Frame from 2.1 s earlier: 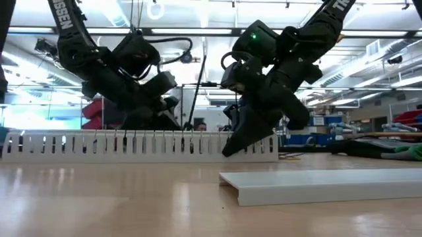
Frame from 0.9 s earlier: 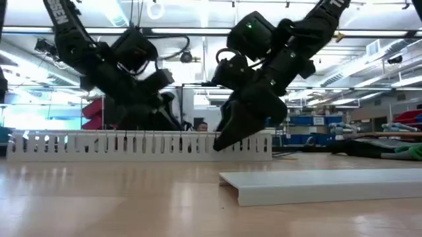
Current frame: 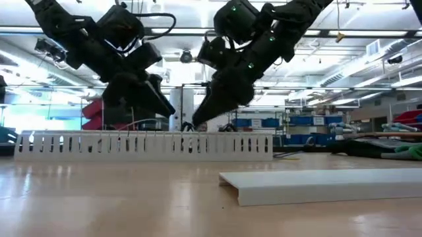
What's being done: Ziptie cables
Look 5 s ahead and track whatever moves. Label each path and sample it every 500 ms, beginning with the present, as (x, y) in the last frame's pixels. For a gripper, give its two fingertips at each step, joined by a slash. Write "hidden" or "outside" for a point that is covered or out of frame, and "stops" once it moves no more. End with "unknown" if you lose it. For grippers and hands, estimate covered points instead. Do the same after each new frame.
left gripper: (169, 117)/(175, 111) (171, 115)/(177, 109) (171, 115)/(177, 109) (171, 115)/(177, 109) (171, 115)/(177, 109) (171, 115)/(177, 109) (172, 112)/(178, 107) (176, 105)/(179, 101) (181, 98)/(183, 94) stops
right gripper: (195, 126)/(193, 120) (190, 140)/(187, 136) (189, 139)/(187, 135) (187, 141)/(184, 137) (185, 143)/(183, 139) (185, 143)/(182, 139) (199, 133)/(196, 129) (233, 109)/(231, 104) (347, 95)/(299, 99) (419, 143)/(359, 145) (421, 182)/(376, 174)

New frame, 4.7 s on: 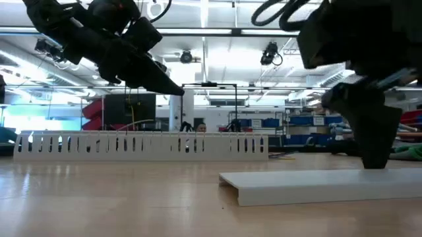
white plastic duct cover: (326, 186) (326, 186) (323, 180) (318, 173) (314, 169) (311, 171) (309, 173) stops
right gripper: (421, 178)/(375, 173) (421, 184)/(376, 174) (418, 180)/(370, 170) (413, 172)/(362, 165) (405, 168)/(353, 161) (394, 168)/(341, 160) (382, 169)/(329, 159) (374, 174)/(323, 162) (372, 184)/(325, 170) (371, 184)/(326, 170) (369, 184)/(329, 171)

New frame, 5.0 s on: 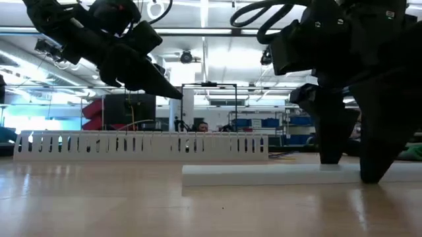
white plastic duct cover: (307, 174) (307, 174) (307, 174) (307, 174) (305, 169) (300, 153) (289, 147) (277, 159) stops
left gripper: (181, 99)/(183, 96) (181, 99)/(183, 96) (181, 99)/(183, 96) (181, 99)/(183, 96) (181, 99)/(183, 96) (180, 100)/(182, 97) (175, 105)/(180, 102) (169, 110)/(177, 106) stops
right gripper: (369, 184)/(329, 171) (370, 184)/(329, 171) (370, 184)/(328, 171) (370, 184)/(328, 171) (366, 178)/(325, 166) (346, 160)/(311, 150) (307, 140)/(285, 134) (289, 134)/(274, 131) (303, 143)/(285, 139) (298, 153)/(276, 148) (295, 158)/(274, 153)

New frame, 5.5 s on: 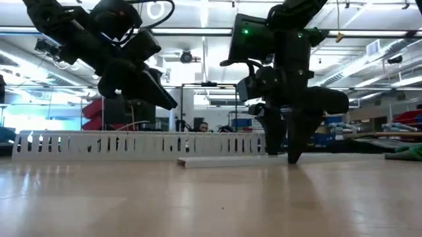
right gripper: (292, 163)/(272, 158) (291, 163)/(272, 159) (291, 163)/(272, 159) (291, 163)/(272, 159) (286, 157)/(269, 154) (280, 151)/(264, 147) (281, 155)/(261, 150) (282, 161)/(262, 155) (282, 163)/(264, 158) stops

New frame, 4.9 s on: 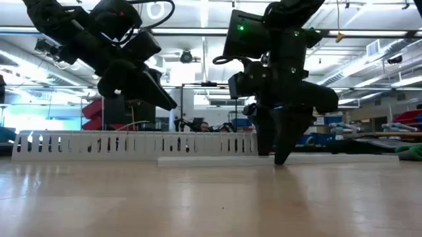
left gripper: (169, 111)/(177, 107) (169, 111)/(177, 106) (169, 111)/(177, 106) (167, 101)/(174, 98) (168, 94)/(174, 91) (171, 89)/(175, 86) (175, 91)/(177, 87) (178, 97)/(180, 94) (179, 100)/(181, 97) stops
right gripper: (278, 165)/(263, 159) (286, 161)/(269, 157) (278, 149)/(266, 147) (237, 135)/(227, 133) (212, 127)/(203, 124) (197, 123)/(191, 119) (199, 131)/(192, 127) (211, 148)/(203, 144) (218, 158)/(210, 154) (219, 157)/(210, 155) (223, 159)/(214, 156)

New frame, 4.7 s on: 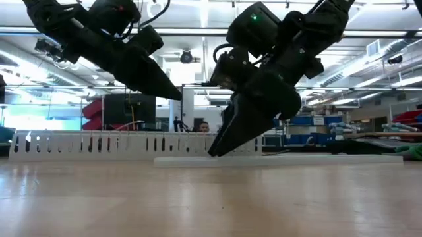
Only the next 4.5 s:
white plastic duct cover: (278, 161) (280, 161) (280, 161) (276, 161) (273, 161) (270, 161) stops
right gripper: (219, 156)/(210, 155) (226, 161)/(216, 157) (226, 165)/(217, 158) (222, 156)/(214, 151) (218, 147)/(210, 143) (217, 145)/(209, 142) (220, 153)/(211, 148) (222, 162)/(214, 155) (224, 167)/(215, 159) (220, 163)/(213, 157)

